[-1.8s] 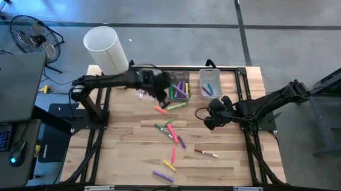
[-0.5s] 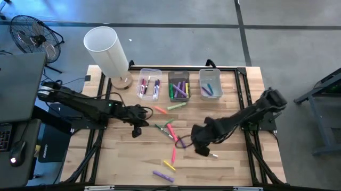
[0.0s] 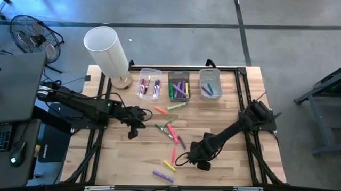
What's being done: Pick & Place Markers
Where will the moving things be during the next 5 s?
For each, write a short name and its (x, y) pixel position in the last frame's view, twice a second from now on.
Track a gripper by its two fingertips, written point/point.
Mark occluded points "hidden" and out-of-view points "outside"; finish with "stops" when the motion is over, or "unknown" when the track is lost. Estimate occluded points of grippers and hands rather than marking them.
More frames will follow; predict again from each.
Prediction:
brown-capped white marker: hidden (207, 152) (184, 113) hidden hidden hidden (168, 113) stops
thick pink highlighter: (173, 133) (173, 133) (173, 133) (173, 133) (173, 133) (173, 133) (173, 133) (172, 133) (173, 133) (180, 123) (184, 120)
dark purple crayon: (182, 142) (182, 142) (182, 142) (182, 142) (182, 142) (182, 142) (182, 142) (182, 142) (182, 142) (192, 139) (196, 138)
green crayon: (168, 123) (168, 123) (168, 123) (168, 123) hidden hidden hidden hidden hidden (176, 121) (177, 121)
robot's left gripper: (145, 128)/(145, 128) (149, 127)/(149, 127) (161, 105)/(162, 112) (179, 100)/(182, 109) (184, 103)/(187, 112) (183, 106)/(185, 114) (172, 111)/(175, 119) (160, 119)/(159, 127) (159, 125)/(157, 131) (157, 131)/(157, 131) (153, 126)/(153, 127)
robot's right gripper: (206, 155)/(206, 151) (204, 148)/(204, 147) (186, 118)/(186, 117) (182, 112)/(182, 111) (184, 114)/(184, 114) (187, 116)/(187, 116) (202, 119)/(202, 119) (202, 123)/(202, 123) stops

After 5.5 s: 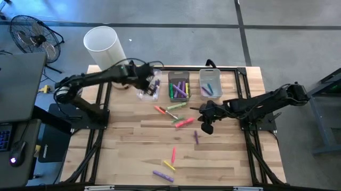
dark purple crayon: (197, 137) (197, 137) (197, 137) (197, 137) (197, 137) (197, 138) (197, 138) (197, 138) (200, 124) (205, 107) (210, 90)
robot's left gripper: (147, 87)/(148, 87) (147, 87)/(148, 88) (148, 88)/(149, 89) (147, 88)/(150, 89) (158, 88)/(162, 91) (155, 117)/(155, 117) (146, 118)/(146, 118) (144, 120)/(144, 120) (143, 121)/(142, 122) (143, 118)/(144, 118) (148, 112)/(148, 112)
robot's right gripper: (198, 121)/(198, 121) (197, 116)/(197, 116) (197, 118)/(197, 118) (201, 123)/(201, 123) (199, 124)/(199, 124) (193, 119)/(193, 119) (196, 134)/(198, 133) (195, 134)/(199, 133) (195, 136)/(196, 136) (199, 100)/(200, 99) (210, 82)/(210, 82)

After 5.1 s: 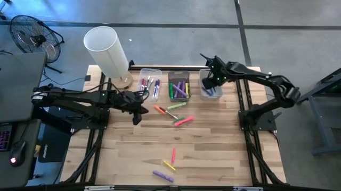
thick purple highlighter: (163, 176) (163, 176) (163, 176) (163, 176) (163, 176) (163, 176) (169, 167) (178, 152) (186, 111) (188, 88) (187, 90)
robot's left gripper: (148, 111)/(148, 112) (150, 111)/(150, 112) (152, 111)/(153, 117) (154, 124)/(153, 132) (161, 156)/(158, 165) (163, 172)/(161, 181) (159, 169)/(158, 175) (166, 164)/(166, 166) (184, 107)/(185, 108) (180, 91)/(182, 91) (180, 89)/(183, 90)
robot's right gripper: (210, 84)/(211, 84) (211, 88)/(214, 87) (213, 86)/(215, 86) (209, 114)/(209, 114) (211, 142)/(211, 142) (214, 149)/(214, 149) (214, 152)/(214, 152) (214, 151)/(214, 151) (213, 149)/(213, 149) (214, 128)/(214, 128) (220, 115)/(220, 115)

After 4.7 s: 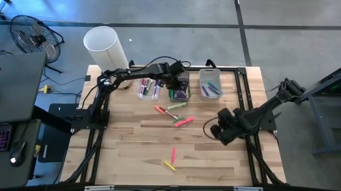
thick pink highlighter: (184, 121) (184, 121) (184, 121) hidden (184, 121) (183, 122) (182, 122) (180, 118) (178, 97) (180, 86) hidden
robot's left gripper: (178, 90)/(181, 91) (184, 86)/(187, 87) (184, 113)/(185, 116) (179, 138)/(179, 138) (152, 130)/(152, 130) (139, 122)/(139, 122) (136, 118)/(136, 118) (136, 117)/(136, 117) (136, 117)/(136, 117) (136, 117)/(136, 117) (139, 113)/(139, 115)
robot's right gripper: (218, 120)/(218, 120) (221, 113)/(221, 113) (217, 120)/(217, 120) (205, 122)/(205, 122) (191, 119)/(191, 118) (188, 123)/(188, 119) (188, 124)/(188, 121) (180, 125)/(180, 124) (167, 88)/(169, 87) (180, 91)/(182, 90) (179, 91)/(182, 89)

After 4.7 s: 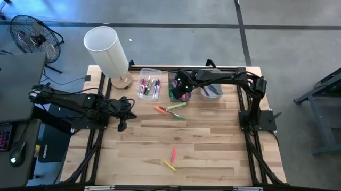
yellow crayon: (169, 166) (169, 166) (169, 166) (169, 166) (169, 166) hidden hidden (173, 166) (181, 161) (197, 138) (215, 110)
robot's left gripper: (137, 117)/(137, 117) (141, 110)/(141, 115) (152, 119)/(152, 125) (165, 143)/(164, 149) (172, 157)/(170, 163) (167, 161)/(166, 168) (168, 162)/(167, 166) (167, 164)/(167, 166) (175, 160)/(174, 161) (187, 136)/(187, 137) (211, 112)/(211, 113)
robot's right gripper: (179, 92)/(182, 90) (180, 93)/(183, 91) (192, 119)/(193, 116) (206, 139)/(207, 137) (210, 141)/(211, 139) (210, 141)/(211, 139) (211, 141)/(211, 139) (211, 141)/(211, 139) (211, 141)/(211, 139) (211, 142)/(212, 139) (220, 124)/(220, 123)

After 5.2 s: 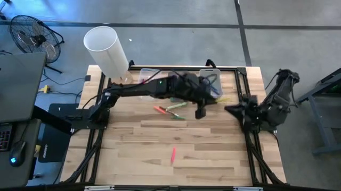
yellow crayon: (222, 100) (223, 96) (223, 92) (224, 89) (223, 88) (223, 86) (221, 82) (209, 82) (207, 85) (208, 87) hidden
robot's left gripper: (216, 101)/(216, 102) (218, 89)/(218, 91) (218, 90)/(218, 91) (217, 92)/(217, 93) (217, 91)/(217, 95) (203, 83)/(204, 90) (171, 94)/(172, 100) (157, 111)/(157, 115) (147, 104)/(148, 108) (149, 105)/(150, 109) (150, 109)/(151, 112)
robot's right gripper: (224, 111)/(224, 110) (228, 92)/(230, 89) (222, 93)/(224, 85) (221, 88)/(223, 83) (221, 87)/(222, 85) (221, 84)/(222, 82) (219, 79)/(220, 78) (203, 70)/(204, 69) (207, 77)/(209, 76) (206, 76)/(209, 76) (205, 83)/(208, 81)

